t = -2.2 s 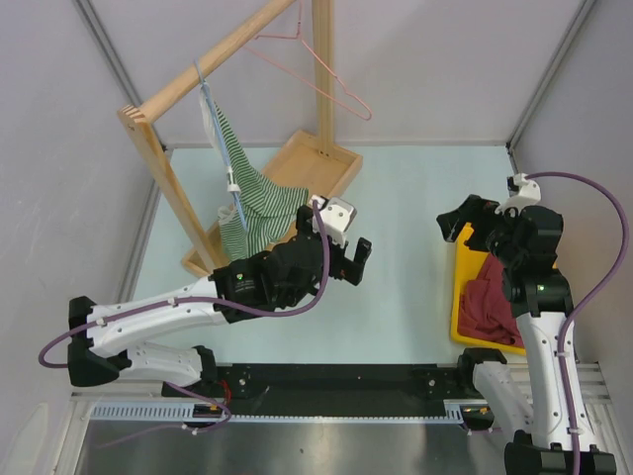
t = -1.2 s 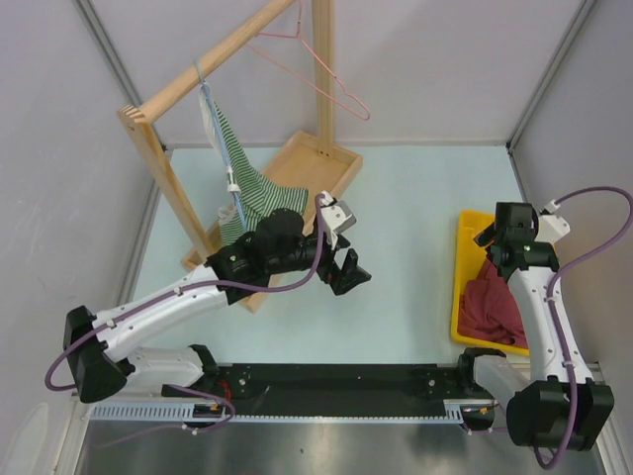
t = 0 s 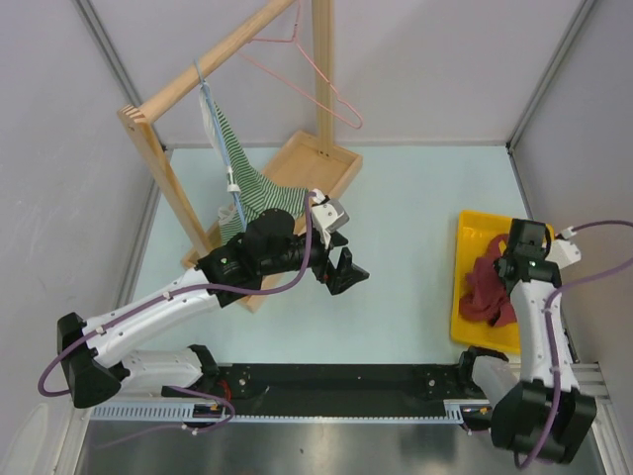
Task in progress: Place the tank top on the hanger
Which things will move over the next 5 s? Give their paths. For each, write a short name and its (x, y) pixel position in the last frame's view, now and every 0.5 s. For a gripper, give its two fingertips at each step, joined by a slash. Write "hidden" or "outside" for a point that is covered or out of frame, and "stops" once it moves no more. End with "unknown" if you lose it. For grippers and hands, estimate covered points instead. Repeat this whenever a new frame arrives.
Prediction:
dark red tank top: (492, 285) (474, 230) (416, 226) (373, 266) (372, 281) stops
pink wire hanger: (301, 70) (302, 69) (303, 68) (305, 66) (305, 66) (301, 70) (301, 70) (297, 71) (295, 61) (308, 47) (339, 87)
robot's left gripper: (348, 242)/(368, 273) (344, 237)/(365, 268) (331, 225)/(356, 256) (327, 224)/(354, 253) (330, 236)/(356, 266) (327, 254)/(349, 286) (326, 259)/(348, 291) (325, 258)/(347, 290) (321, 256)/(344, 287) stops
robot's right gripper: (508, 274)/(508, 274) (498, 195)/(498, 195) (402, 210)/(403, 210) (391, 244)/(424, 250) (397, 232)/(432, 230) (367, 125)/(402, 112) (332, 112)/(357, 96) (331, 91)/(336, 87) (318, 95)/(318, 95) (336, 73)/(336, 73) (364, 121)/(364, 121)

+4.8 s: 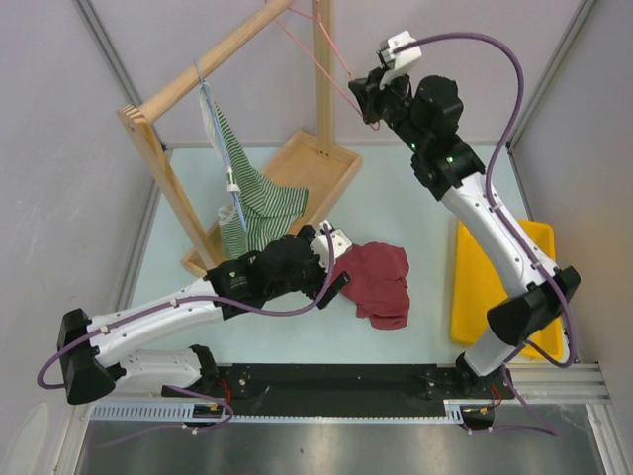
dark red tank top: (372, 281) (372, 281) (372, 281) (374, 278) (383, 258) (408, 214) (380, 254) (370, 264) (388, 272) (384, 268) (374, 264)
pink wire hanger: (322, 47) (363, 136) (444, 179) (451, 185) (459, 188) (470, 188) (476, 190) (476, 189) (478, 189) (463, 187) (463, 186)
robot's left gripper: (318, 254)/(342, 285) (322, 261)/(344, 291) (374, 259)/(398, 287) (381, 261)/(396, 276) (390, 231)/(390, 231) (406, 167)/(406, 167) (376, 234)/(376, 234) (397, 216)/(416, 233) (347, 248)/(374, 272) (298, 265)/(327, 276) (315, 275)/(315, 275)
robot's right gripper: (352, 82)/(352, 82) (389, 163)/(389, 163) (460, 208)/(460, 208) (462, 212)/(462, 212) (470, 214)/(470, 214) (480, 216)/(480, 216) (487, 219)/(487, 219) (486, 219)/(486, 219) (488, 219)/(488, 219) (478, 216)/(478, 216) (478, 216)/(478, 216)

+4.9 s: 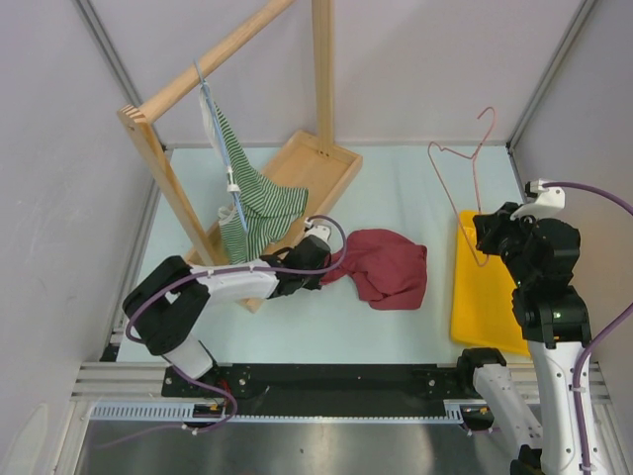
dark red tank top: (384, 268) (341, 249) (316, 252) (332, 259) (330, 272) stops
pink wire hanger: (463, 186) (464, 186) (463, 185) (450, 191) (415, 215) (400, 233) (390, 242) (381, 246) (366, 249) (360, 243) (358, 239)
robot's left gripper: (313, 275)/(316, 276) (335, 162)/(335, 162) (349, 196)/(349, 196) (364, 215)/(364, 215) (322, 238)/(322, 238) (304, 227)/(304, 227) (305, 227)/(305, 227) (313, 232)/(313, 232) (318, 229)/(318, 229) (327, 228)/(327, 228) (319, 216)/(339, 228)
robot's right gripper: (478, 216)/(478, 216) (480, 216)/(480, 216) (480, 218)/(480, 218) (473, 220)/(473, 220) (447, 239)/(447, 239) (435, 260)/(435, 260) (427, 265)/(427, 265) (420, 268)/(420, 268) (403, 270)/(403, 270) (395, 263)/(395, 263) (394, 259)/(394, 259)

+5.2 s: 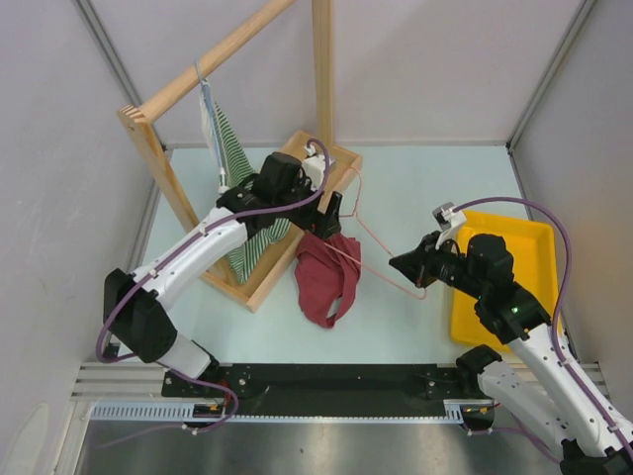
pink wire hanger: (357, 237) (358, 234) (344, 252) (341, 255) (342, 256) (345, 258) (352, 257) (346, 249) (342, 249) (339, 247) (335, 242)
robot's left gripper: (313, 211)/(339, 228) (297, 196)/(322, 220) (309, 208)/(325, 239) (325, 229)/(329, 249) (331, 250)/(331, 250) (336, 250)/(336, 250) (347, 250)/(347, 250) (343, 239)/(343, 239) (338, 244)/(338, 244) (336, 241)/(336, 241) (331, 236)/(331, 236)
robot's right gripper: (391, 260)/(391, 260) (397, 254)/(397, 254) (393, 263)/(393, 263) (392, 265)/(392, 265) (394, 263)/(394, 263) (406, 237)/(424, 226) (423, 236)/(446, 227) (375, 296)/(390, 288) (341, 314)/(359, 308) (337, 311)/(351, 308) (354, 304)/(354, 304)

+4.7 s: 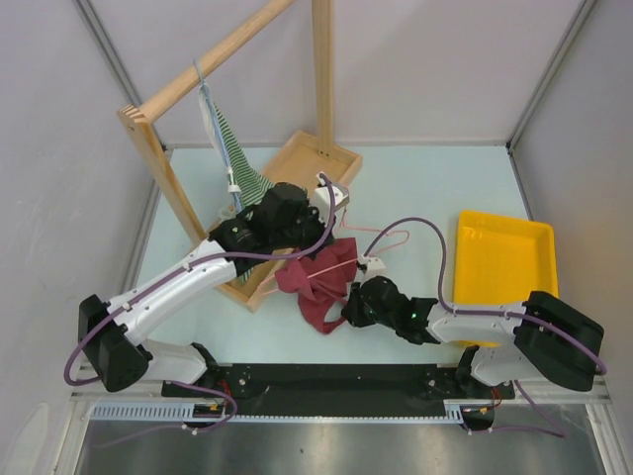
dark red tank top: (319, 279) (336, 275) (352, 271) (361, 268) (365, 264) (369, 261) (365, 259) (363, 258) (361, 264) (364, 271) (357, 273)
pink wire hanger: (336, 245) (334, 239) (336, 239) (340, 243) (341, 243) (341, 243) (341, 243) (341, 244) (344, 254) (348, 264) (340, 259)
robot's left gripper: (334, 240)/(334, 240) (327, 233)/(327, 233) (327, 233)/(327, 233) (332, 239)/(332, 239) (333, 239)/(333, 239) (333, 239)/(333, 239) (333, 239)/(333, 239) (333, 239)/(333, 239) (336, 244)/(336, 244) (341, 259)/(341, 259) (333, 250)/(333, 250)
robot's right gripper: (342, 312)/(344, 312) (387, 277)/(387, 277) (423, 265)/(423, 265) (434, 244)/(434, 244) (443, 234)/(443, 234) (445, 224)/(445, 224) (428, 209)/(428, 209) (395, 205)/(395, 205) (382, 205)/(390, 204) (400, 187)/(430, 183) (398, 250)/(413, 220)

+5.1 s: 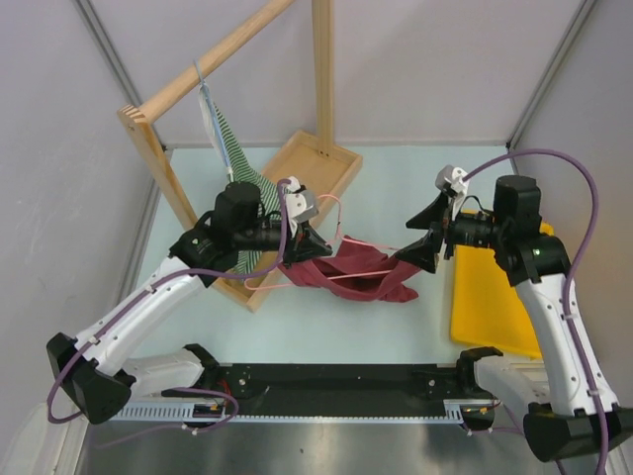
dark red tank top: (354, 273) (347, 273) (344, 274) (351, 273) (353, 270) (358, 256) (360, 230) (332, 201) (301, 175) (286, 166) (284, 171)
pink wire hanger: (337, 256) (328, 255) (325, 254) (327, 247) (334, 235) (355, 206) (357, 166) (322, 131) (287, 98) (269, 83) (263, 94)
robot's left gripper: (332, 251)/(332, 251) (322, 250)/(322, 250) (318, 248)/(318, 248) (315, 240)/(318, 250) (314, 222)/(323, 259) (300, 205)/(315, 246) (279, 204)/(302, 245) (229, 189)/(268, 213) (217, 190)/(258, 208) (217, 195)/(257, 213) (207, 204)/(248, 223)
robot's right gripper: (395, 254)/(406, 225) (385, 279)/(389, 251) (383, 277)/(386, 263) (384, 270)/(384, 269) (388, 262)/(389, 261) (403, 243)/(403, 242) (406, 210)/(407, 210) (369, 178)/(370, 177) (335, 147)/(336, 146) (311, 131)/(312, 130) (307, 139)/(308, 138)

